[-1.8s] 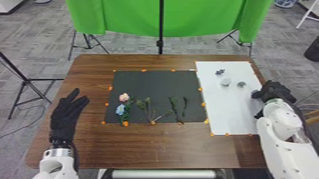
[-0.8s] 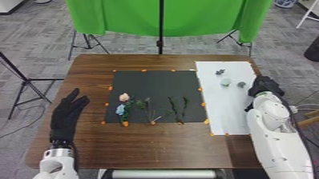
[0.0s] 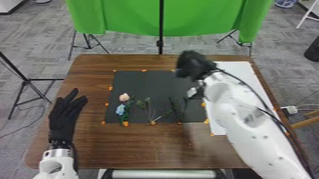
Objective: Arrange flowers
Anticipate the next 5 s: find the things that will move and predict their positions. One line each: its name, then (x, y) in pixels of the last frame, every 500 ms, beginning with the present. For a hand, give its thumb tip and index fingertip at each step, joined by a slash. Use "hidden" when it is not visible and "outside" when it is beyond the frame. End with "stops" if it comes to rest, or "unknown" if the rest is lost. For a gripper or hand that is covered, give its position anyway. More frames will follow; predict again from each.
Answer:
dusty blue flower head: (177, 73) hidden hidden hidden hidden hidden hidden (145, 100) stops
pale blue rose head: hidden (226, 82) (226, 82) (226, 82) (226, 82) (226, 82) hidden hidden (226, 82) (226, 82) (201, 78)
right robot hand: (176, 75)/(178, 69) (147, 95)/(145, 88) (141, 99)/(138, 93) (140, 100)/(137, 94) (141, 101)/(138, 95) (142, 102)/(140, 95) (151, 85)/(151, 77) (165, 55)/(170, 45) (217, 73)/(226, 64) (223, 87)/(228, 80) (198, 81)/(202, 74)

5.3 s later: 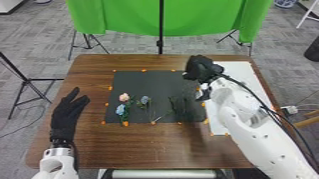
pale blue rose head: (186, 75) (168, 91) hidden (162, 104) stops
right robot hand: (183, 77)/(187, 71) (164, 94)/(166, 89) (158, 102)/(160, 96) (170, 78)/(176, 72) (204, 74)/(214, 66) (235, 82)/(244, 74) (235, 85)/(239, 79) (213, 82)/(216, 77) (186, 87)/(188, 81) (179, 93)/(182, 88) (178, 90)/(182, 84)

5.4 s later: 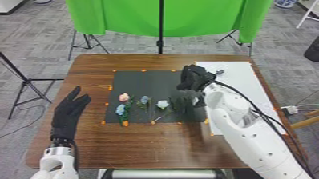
spiky dark blue flower head: (220, 72) hidden hidden hidden hidden hidden hidden hidden (193, 105) stops
left robot hand: (90, 98)/(80, 87) (90, 99)/(80, 87) (90, 99)/(80, 87) (91, 98)/(81, 86) (92, 98)/(81, 86) (92, 98)/(81, 87) (92, 98)/(81, 87) (92, 98)/(82, 86) (93, 97)/(82, 85) (95, 96)/(86, 85) (99, 96)/(92, 84)
right robot hand: (177, 88)/(182, 81) (182, 79)/(188, 72) (199, 75)/(206, 67) (213, 76)/(220, 69) (212, 77)/(215, 72) (197, 84)/(200, 79) (189, 103)/(190, 96) (190, 100)/(194, 91) (190, 96)/(197, 85) (216, 85)/(216, 71) (233, 85)/(231, 73)

